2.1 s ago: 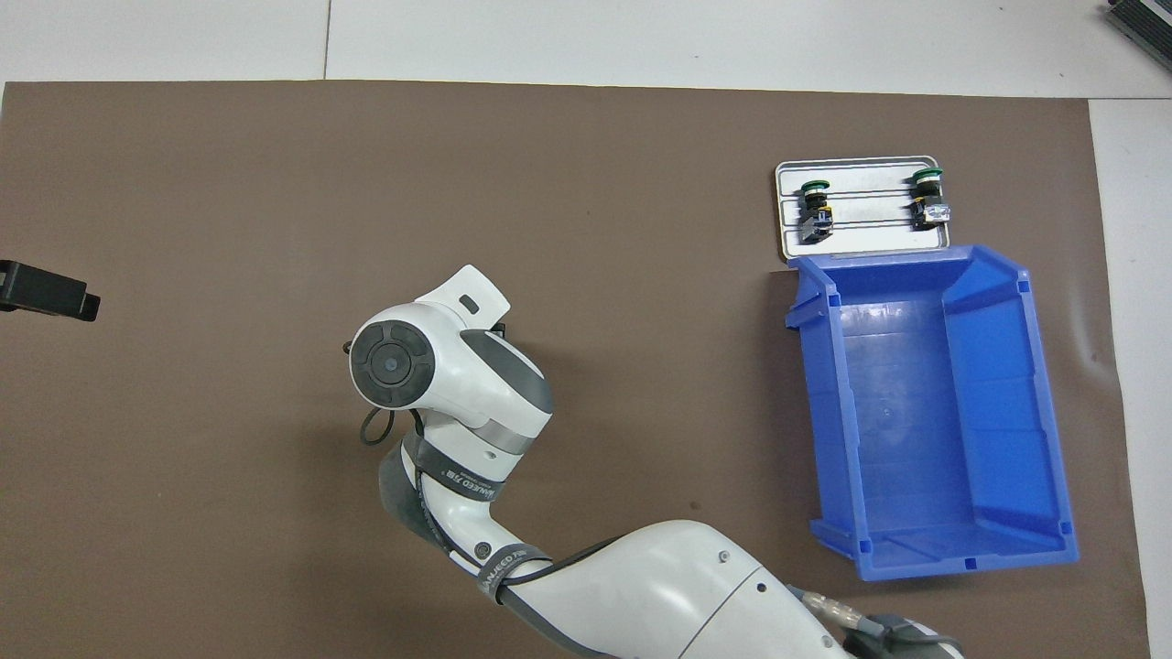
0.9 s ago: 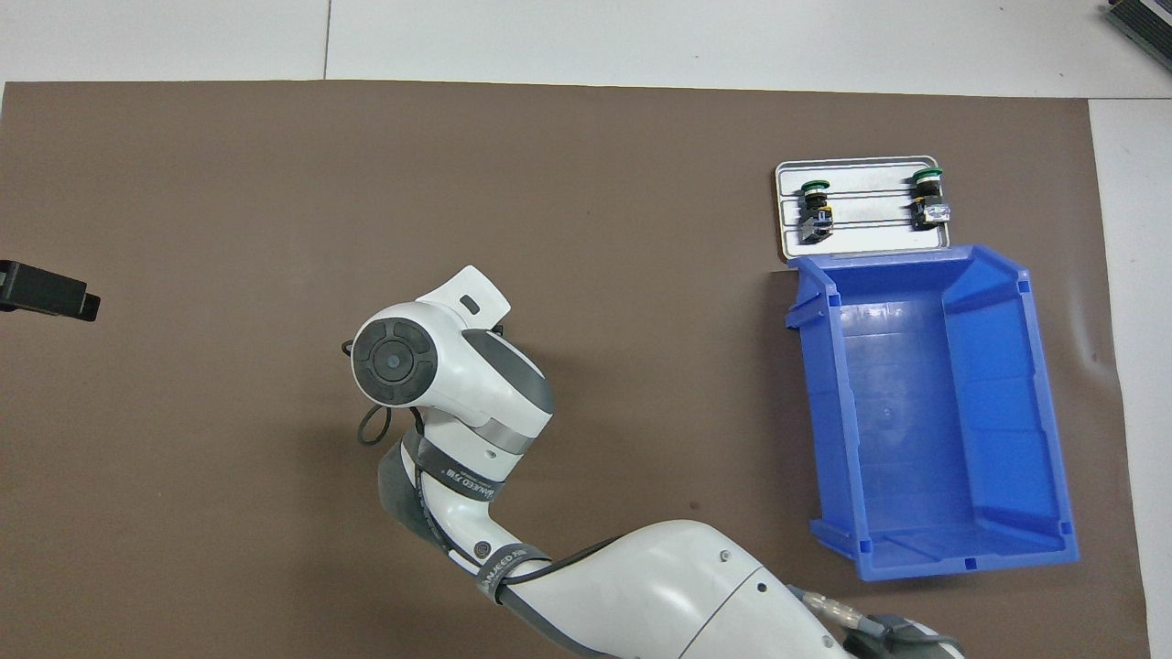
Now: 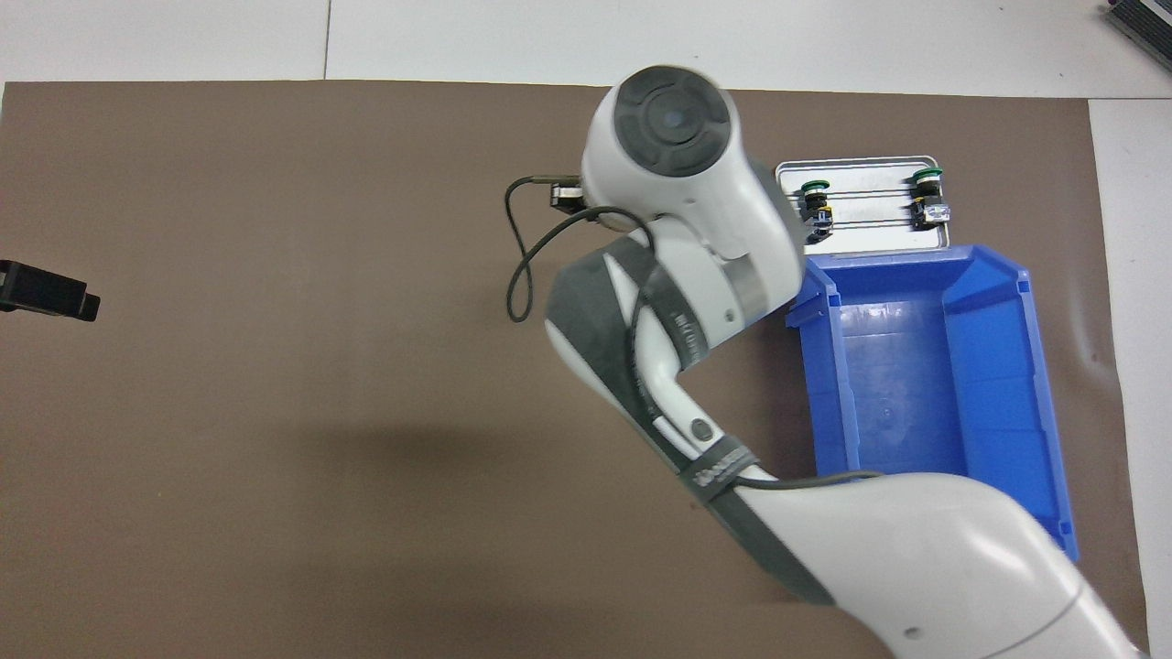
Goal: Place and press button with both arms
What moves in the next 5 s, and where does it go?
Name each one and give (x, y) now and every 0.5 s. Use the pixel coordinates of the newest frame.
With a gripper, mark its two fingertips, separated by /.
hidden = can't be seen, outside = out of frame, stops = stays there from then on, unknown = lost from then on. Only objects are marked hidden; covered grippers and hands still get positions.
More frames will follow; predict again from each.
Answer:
green push button: hidden hidden (922, 238) (903, 267) (900, 294) (891, 313) (882, 324) stops
robot's right gripper: (626, 213)/(599, 211) (809, 215)/(781, 214) (926, 262)/(900, 264) (906, 291)/(881, 293) (900, 311)/(876, 312) (893, 330)/(870, 331) (885, 335)/(863, 335) (887, 336)/(856, 336) (905, 335)/(845, 335) (933, 318)/(869, 318) (985, 296)/(910, 297)

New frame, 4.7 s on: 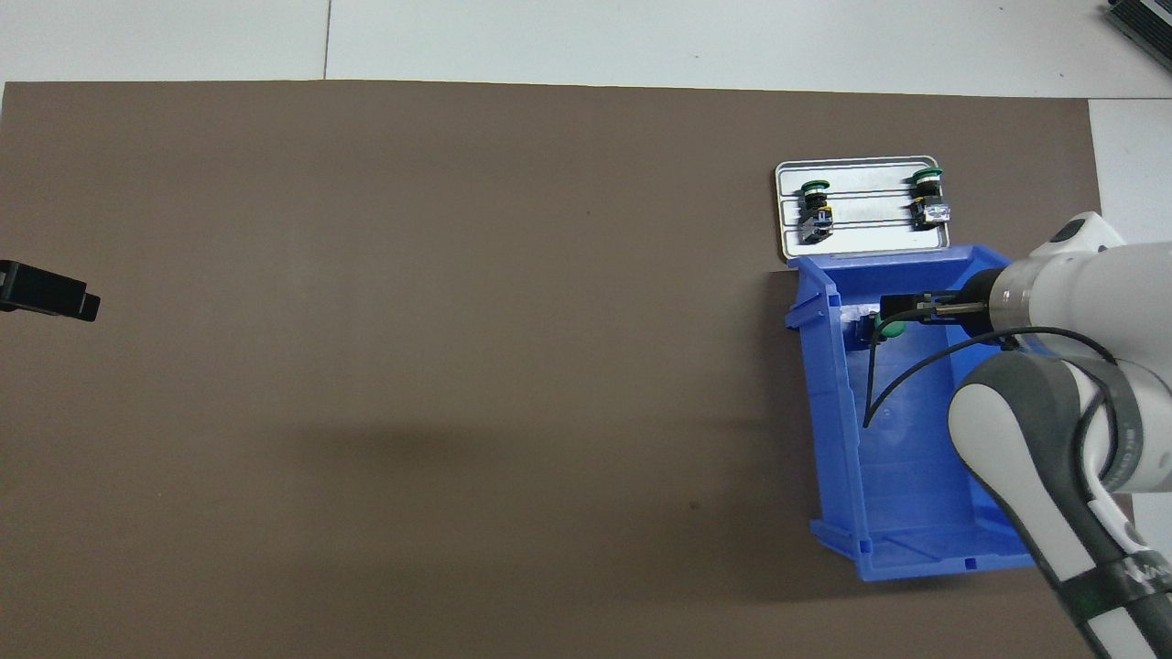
robot's right gripper: (952, 308)/(884, 308) (1015, 282)/(933, 284) (1024, 262)/(935, 266) (1023, 251)/(932, 257) (1031, 261)/(940, 259) stops

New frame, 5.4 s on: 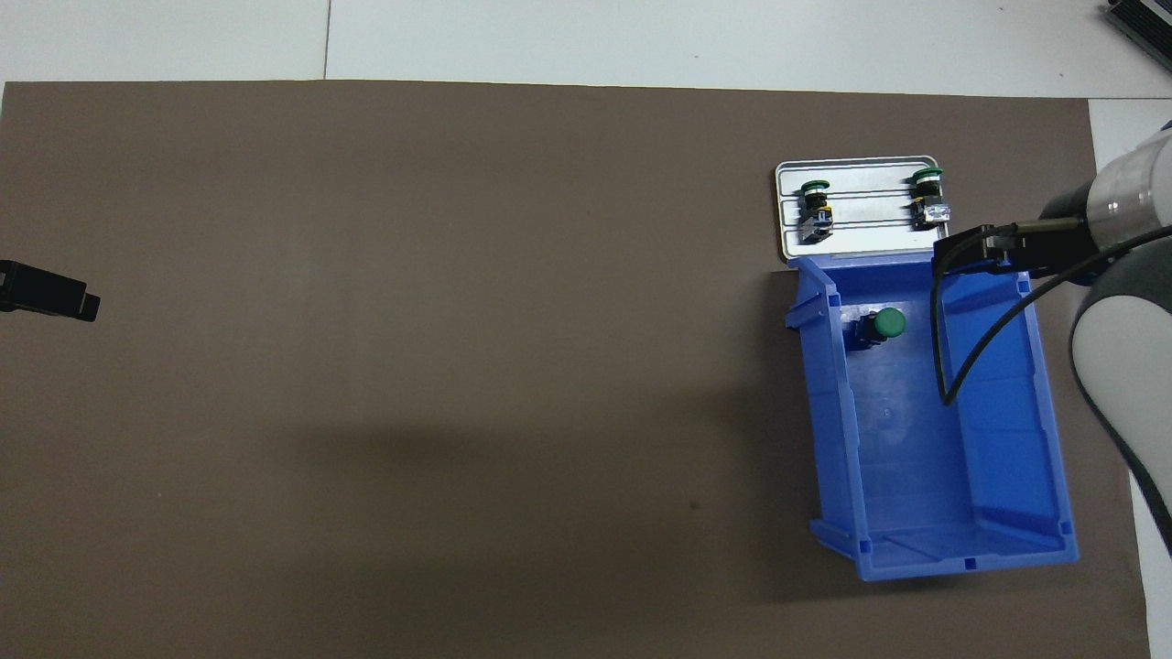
robot's right gripper: (1030, 268)/(940, 269) (1019, 301)/(930, 304) (1021, 302)/(932, 304) (1021, 302)/(932, 304) (1021, 302)/(932, 304) (1034, 287)/(942, 289) (1129, 302)/(1022, 302) (1133, 308)/(1026, 307) (1126, 303)/(1019, 301) (1078, 271)/(977, 260) (1104, 281)/(1006, 264)

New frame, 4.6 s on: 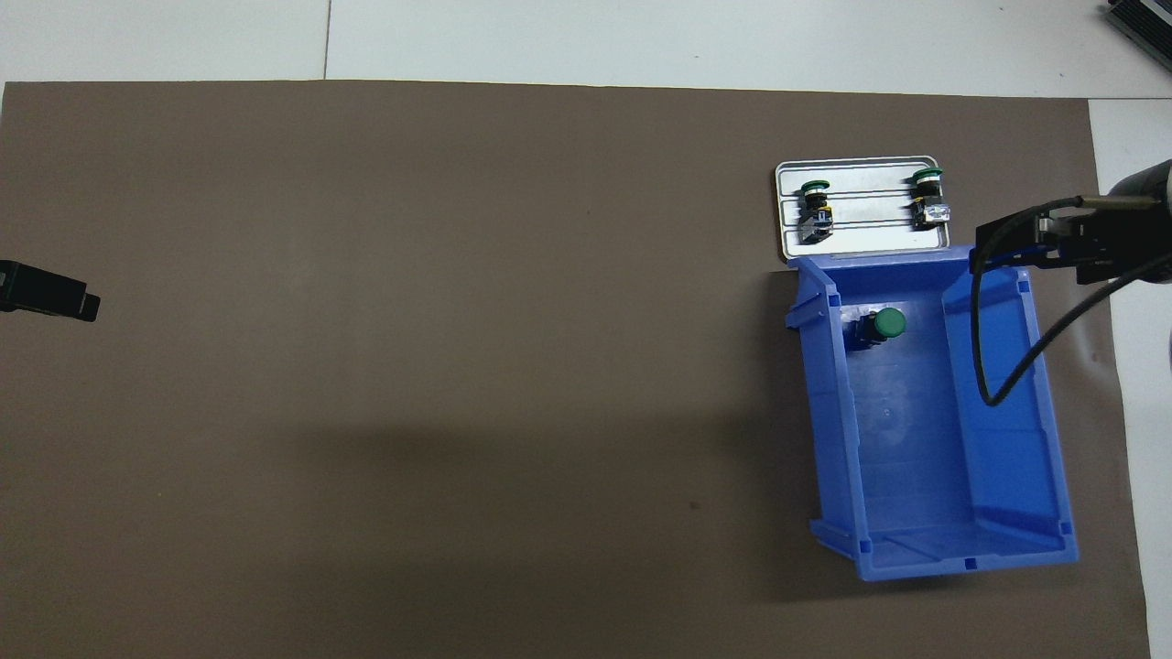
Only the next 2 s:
robot's right gripper: (1082, 270)/(983, 257) (1107, 281)/(1009, 264) (1096, 281)/(998, 265) stops

